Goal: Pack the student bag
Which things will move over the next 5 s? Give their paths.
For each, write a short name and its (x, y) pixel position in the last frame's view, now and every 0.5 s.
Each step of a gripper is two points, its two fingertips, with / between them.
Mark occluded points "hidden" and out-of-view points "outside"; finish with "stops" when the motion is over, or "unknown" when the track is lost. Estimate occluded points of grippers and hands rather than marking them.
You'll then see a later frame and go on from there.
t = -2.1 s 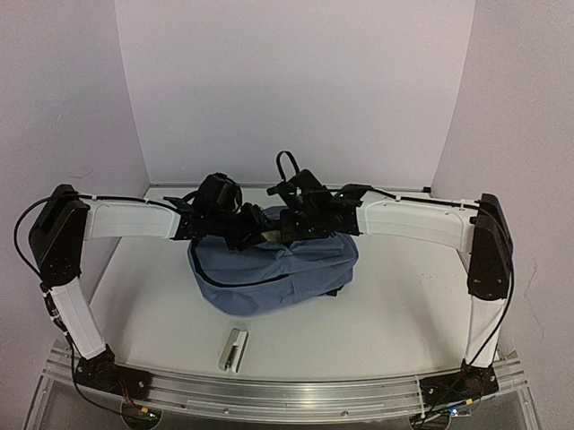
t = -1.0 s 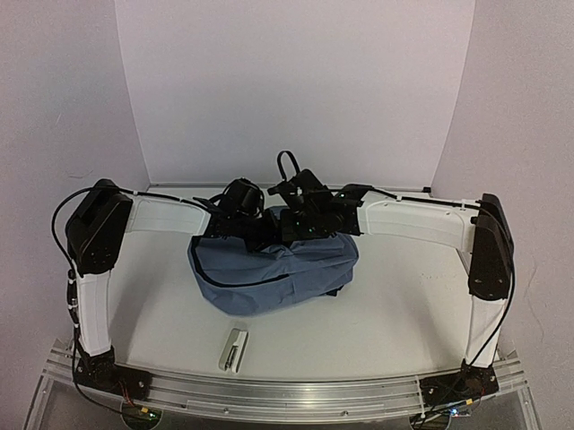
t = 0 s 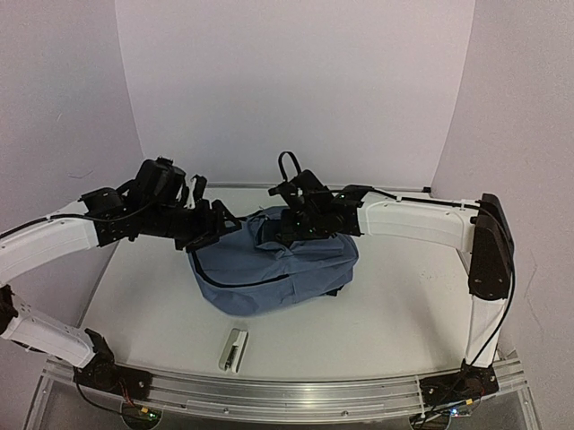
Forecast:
pale green and white stapler: (233, 350) (233, 350) (233, 350) (231, 350) (233, 346) (241, 333) (254, 313) (268, 288) (274, 293) (278, 296) (279, 287)
robot's left gripper: (219, 239)/(241, 226) (197, 331)/(231, 329) (211, 356)/(250, 357) (218, 359)/(243, 363) (224, 355)/(241, 360) (234, 322)/(250, 329) (241, 301)/(255, 304) (255, 281)/(267, 284) (261, 285)/(272, 289) (264, 292)/(277, 298) (262, 294)/(286, 298)
robot's right gripper: (294, 226)/(295, 226) (285, 214)/(309, 215) (289, 213)/(316, 213) (296, 213)/(322, 214) (296, 214)/(321, 215) (305, 231)/(324, 238) (295, 284)/(311, 298) (288, 271)/(291, 302) (276, 281)/(276, 308) (276, 284)/(276, 296) (274, 266)/(275, 277)

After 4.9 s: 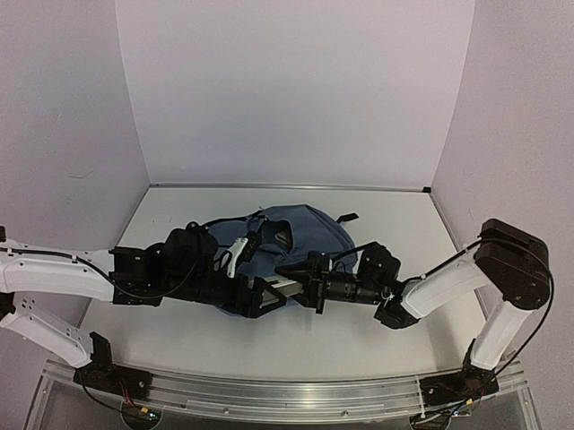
pale green and white stapler: (280, 290) (278, 277) (279, 273) (278, 272) (256, 262) (240, 255) (228, 250) (228, 243) (255, 233) (267, 237) (273, 238)
robot's left gripper: (263, 296)/(285, 301) (254, 276)/(274, 267) (269, 292)/(281, 286) (278, 291)/(283, 287) (265, 284)/(269, 280) (227, 270)/(233, 263) (227, 262)/(233, 255) (229, 256)/(235, 249) (257, 244)/(263, 237) (271, 253)/(276, 246) (279, 244)/(285, 236)
robot's right gripper: (276, 271)/(276, 283) (279, 249)/(282, 255) (276, 247)/(279, 249) (273, 247)/(275, 250) (286, 224)/(290, 233) (294, 209)/(315, 212) (282, 229)/(308, 224) (293, 231)/(302, 229) (294, 228)/(294, 228) stops

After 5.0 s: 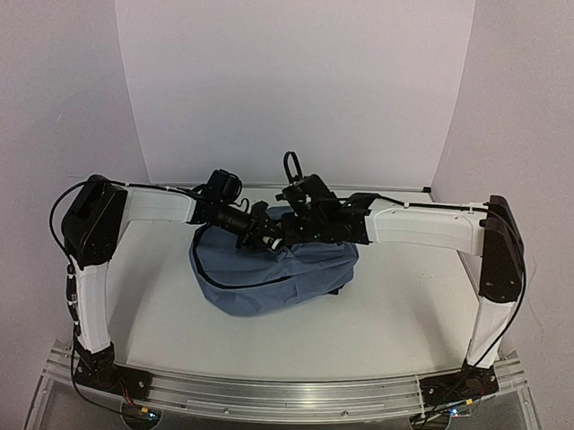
robot's left gripper: (279, 244)/(285, 237) (254, 241)/(273, 228) (252, 235)/(263, 230) (261, 242)/(271, 237) (275, 243)/(283, 239) (283, 240)/(293, 234) (243, 232)/(263, 224) (231, 235)/(252, 225) (239, 236)/(256, 224) (249, 236)/(260, 228) (257, 233)/(260, 230)
robot's right gripper: (294, 226)/(294, 226) (293, 226)/(294, 226) (293, 226)/(293, 226) (292, 227)/(292, 227) (292, 228)/(292, 228) (292, 230)/(292, 230) (288, 239)/(288, 239) (276, 266)/(276, 266) (269, 245)/(297, 241) (313, 238)/(342, 238) (323, 242)/(350, 244)

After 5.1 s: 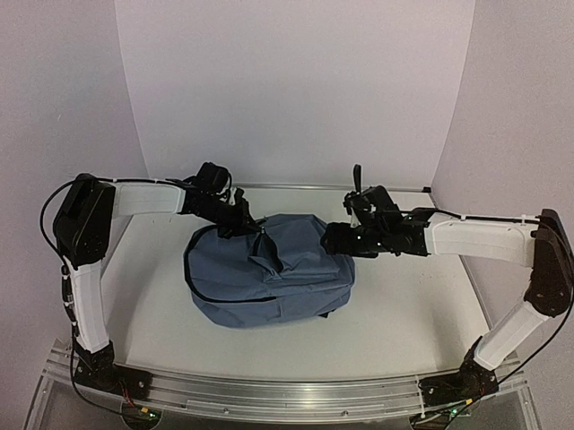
robot's left gripper: (258, 231)/(259, 230) (258, 228)/(259, 228) (253, 228)/(256, 227) (251, 228)/(256, 226) (255, 224)/(255, 224) (260, 230)/(260, 230) (259, 224)/(259, 224) (260, 230)/(260, 230) (254, 235)/(255, 235) (257, 237)/(257, 237) (266, 246)/(267, 246)
robot's right gripper: (324, 241)/(350, 244) (318, 228)/(341, 232) (293, 230)/(313, 232) (283, 243)/(304, 243) (283, 244)/(303, 244) (280, 249)/(300, 248) (279, 230)/(301, 228) (273, 212)/(294, 214) (261, 231)/(281, 230) (268, 233)/(268, 233) (267, 232)/(267, 232)

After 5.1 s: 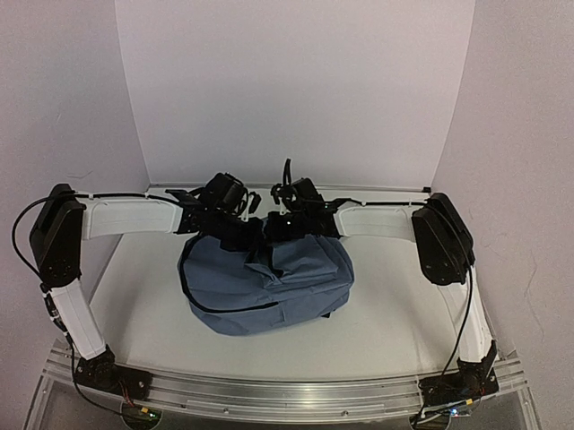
robot's left gripper: (265, 247)/(266, 247) (267, 229)/(269, 228) (267, 232)/(283, 226) (237, 205)/(258, 194) (233, 237)/(255, 226) (239, 246)/(256, 238) (243, 244)/(256, 237) stops
robot's right gripper: (266, 231)/(267, 231) (275, 209)/(292, 210) (291, 219)/(312, 221) (279, 221)/(295, 223) (267, 252)/(278, 251) (270, 235)/(286, 235) (268, 222)/(282, 223) (263, 235)/(275, 236) (260, 232)/(273, 233) (264, 235)/(265, 235) (269, 237)/(269, 237)

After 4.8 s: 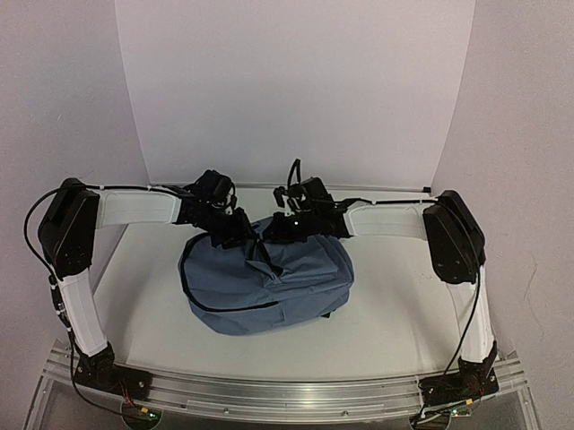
robot's left gripper: (245, 243)/(256, 237) (247, 226)/(263, 217) (250, 231)/(264, 225) (249, 236)/(261, 232) (256, 237)/(257, 236) (257, 234)/(258, 234) (254, 227)/(255, 227) (253, 220)/(254, 219) (237, 213)/(256, 205) (253, 231)/(273, 224) (248, 245)/(266, 240)
robot's right gripper: (266, 235)/(266, 235) (271, 238)/(271, 238) (268, 237)/(268, 237) (268, 238)/(268, 238) (267, 238)/(267, 238) (264, 238)/(264, 238) (268, 244)/(268, 244) (276, 255)/(276, 255) stops

